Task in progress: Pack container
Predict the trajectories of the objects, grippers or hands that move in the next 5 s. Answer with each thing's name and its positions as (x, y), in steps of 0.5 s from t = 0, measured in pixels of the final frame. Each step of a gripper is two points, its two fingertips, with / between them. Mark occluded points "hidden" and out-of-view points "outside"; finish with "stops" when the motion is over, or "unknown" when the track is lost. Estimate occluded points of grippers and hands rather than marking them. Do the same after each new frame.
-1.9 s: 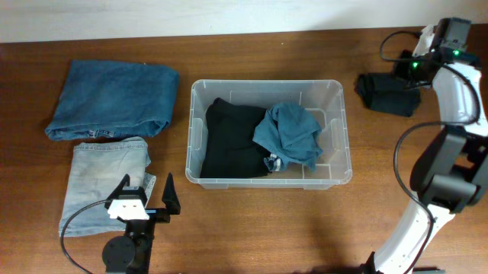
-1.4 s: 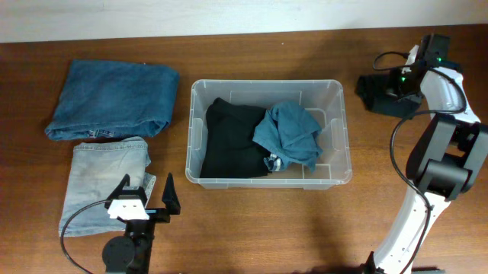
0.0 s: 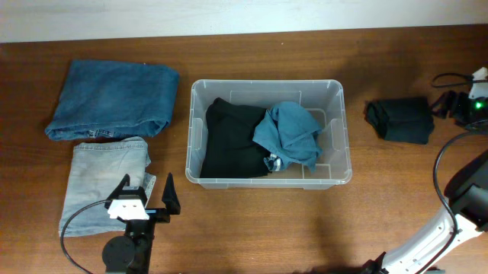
small black folded garment: (400, 119) (400, 119) (399, 119) (391, 114) (388, 98) (384, 80) (335, 121) (308, 133) (291, 146) (294, 150) (297, 154)
robot's right gripper: (432, 111)/(457, 122) (416, 117)/(440, 126) (411, 121)/(434, 131) (411, 121)/(412, 122) (400, 95)/(400, 96) (409, 66)/(410, 66) (340, 123)/(341, 123) (311, 130)/(311, 130) (302, 146)/(306, 147) (311, 151)/(334, 155) (325, 130)/(325, 130)

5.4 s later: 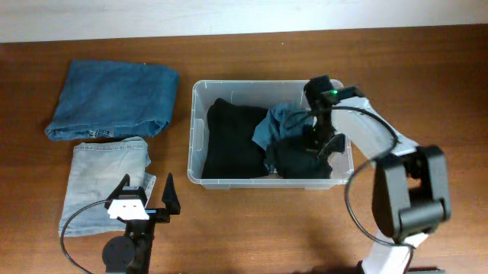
robot's right gripper: (317, 153)/(317, 153) (315, 139)/(315, 139) (290, 136)/(291, 136) (288, 158)/(288, 158) (285, 122)/(287, 122) (292, 147)/(293, 147) (290, 131)/(308, 129) (330, 92)/(372, 99) (445, 106)/(483, 136) (486, 123)/outside (486, 122)/outside

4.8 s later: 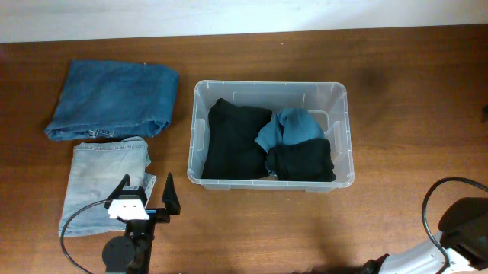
light blue folded jeans: (106, 186) (106, 186) (106, 186) (106, 186) (106, 186) (106, 186) (106, 186) (107, 186) (112, 186) (115, 186) (121, 182)
robot's left gripper: (129, 177)/(168, 175) (114, 174)/(159, 173) (51, 156)/(106, 144) (42, 165)/(80, 143) (61, 173)/(85, 153) (54, 186)/(81, 167) (69, 197)/(94, 179) (78, 190)/(98, 172) (84, 185)/(99, 167) (86, 186)/(98, 172) (95, 186)/(95, 185)

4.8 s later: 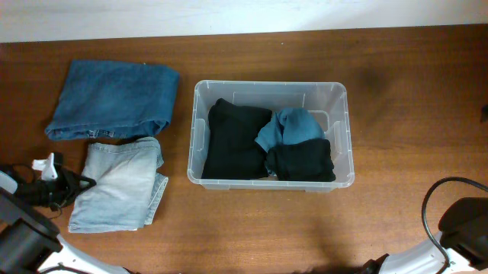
light blue folded jeans: (118, 186) (124, 177) (92, 145) (75, 110) (130, 97) (198, 100) (254, 108) (291, 116) (301, 126) (294, 118) (291, 120)
robot's left gripper: (93, 187)/(96, 184) (100, 173)/(101, 172) (64, 132)/(64, 131) (26, 95)/(27, 94) (113, 73)/(114, 72) (198, 68)/(200, 67) (267, 70)/(269, 69) (300, 90)/(302, 89) (309, 102)/(311, 101) (298, 84)/(299, 83) (315, 85)/(317, 84)

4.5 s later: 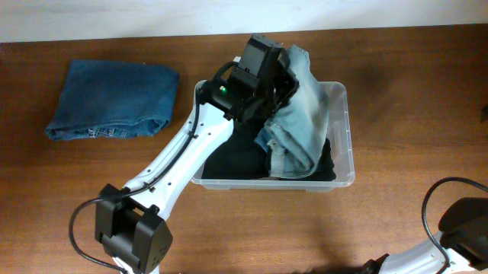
light blue folded jeans: (294, 118) (291, 120) (288, 122) (285, 124) (268, 130) (255, 135) (255, 135) (257, 136) stops
robot's left gripper: (298, 84)/(299, 83) (315, 85)/(317, 84) (307, 91)/(309, 89) (254, 113)/(262, 103) (223, 124)/(251, 98) (186, 106)/(224, 91) (234, 118)/(269, 118) (261, 144)/(268, 145) (279, 122)/(286, 123) (282, 128)/(289, 129) (275, 121)/(284, 122)

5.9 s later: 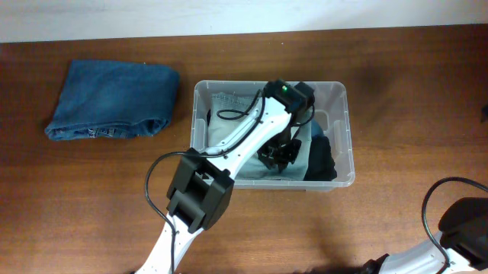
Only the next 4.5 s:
small black folded garment: (303, 161) (309, 152) stops
robot's left gripper: (274, 168)/(283, 170) (286, 148)/(296, 151) (288, 115)/(300, 119) (289, 112)/(300, 115) (286, 118)/(297, 121) (263, 130)/(277, 134) (285, 158)/(298, 163) (274, 165)/(287, 170) (227, 128)/(242, 129) (228, 133)/(243, 134)

